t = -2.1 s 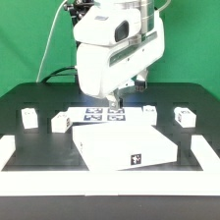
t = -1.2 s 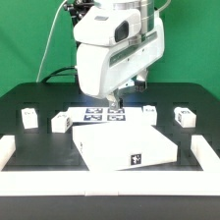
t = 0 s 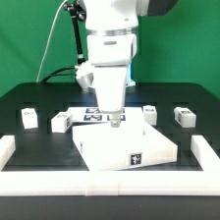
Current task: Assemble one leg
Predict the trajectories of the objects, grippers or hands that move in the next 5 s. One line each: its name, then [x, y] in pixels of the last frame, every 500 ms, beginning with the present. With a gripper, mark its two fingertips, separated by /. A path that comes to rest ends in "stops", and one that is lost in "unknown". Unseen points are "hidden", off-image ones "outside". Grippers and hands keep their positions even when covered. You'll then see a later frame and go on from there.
white square tabletop: [122, 145] [122, 145] [122, 145] [122, 145] [122, 145] [123, 146] [122, 147] [122, 148] [137, 152] [154, 153] [156, 153]
gripper: [114, 124]/[116, 110] [122, 127]/[119, 113] [119, 128]/[112, 114] [114, 131]/[106, 118] [109, 137]/[102, 123] [107, 134]/[103, 126] [105, 130]/[105, 129] [109, 131]/[109, 130] [126, 134]/[126, 133] [145, 135]/[145, 134] [144, 137]/[143, 132]

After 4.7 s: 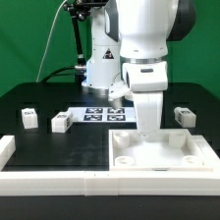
gripper: [144, 135]/[143, 134] [144, 139]/[142, 130] [144, 142]/[141, 128] [146, 126]/[145, 114] [147, 120]/[150, 109] [152, 118]/[171, 110] [167, 116]/[194, 112] [171, 115]/[199, 112] [177, 115]/[204, 112] [176, 113]/[202, 111] [170, 115]/[195, 114]

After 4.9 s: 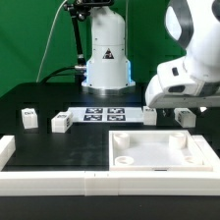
white table leg with tags: [185, 117] [185, 117] [185, 117] [185, 117] [184, 116] [183, 109] [182, 102] [179, 100] [178, 101] [181, 102] [190, 105]
gripper: [170, 115]/[196, 114] [171, 117]/[196, 116] [171, 118]/[196, 115] [176, 118]/[191, 116] [178, 117]/[189, 116] [174, 103]/[186, 102] [175, 95]/[187, 94] [172, 99]/[184, 98] [172, 99]/[185, 97] [170, 94]/[183, 92] [181, 99]/[196, 97]

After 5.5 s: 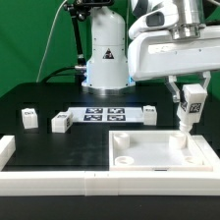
white table leg with tags: [191, 106] [196, 118] [193, 123] [195, 129] [197, 136] [196, 138] stops
gripper: [183, 101]/[198, 99] [186, 115]/[202, 112] [183, 116]/[199, 115] [183, 120]/[200, 118] [187, 129]/[203, 127] [186, 133]/[202, 131] [179, 133]/[208, 129] [176, 133]/[211, 129] [178, 120]/[214, 115] [176, 123]/[211, 115] [178, 121]/[214, 112]

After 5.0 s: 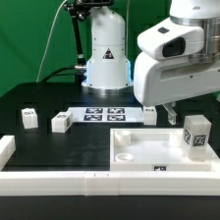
gripper: [178, 121]/[214, 112] [178, 126]/[215, 118] [184, 128]/[214, 122] [189, 127]/[206, 123] [188, 126]/[207, 125] [187, 124]/[205, 127] [184, 124]/[208, 128] [173, 128]/[214, 127] [176, 131]/[211, 124] [179, 132]/[206, 124] [185, 131]/[200, 127]

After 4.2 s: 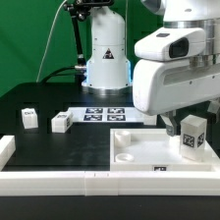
gripper: [177, 133]/[208, 123] [185, 131]/[200, 126] [185, 130]/[201, 127] [183, 129]/[202, 130] [184, 128]/[199, 132] [175, 126]/[211, 133] [176, 129]/[218, 129] [177, 133]/[210, 127] [183, 132]/[202, 129] [184, 132]/[200, 130] [184, 131]/[203, 132]

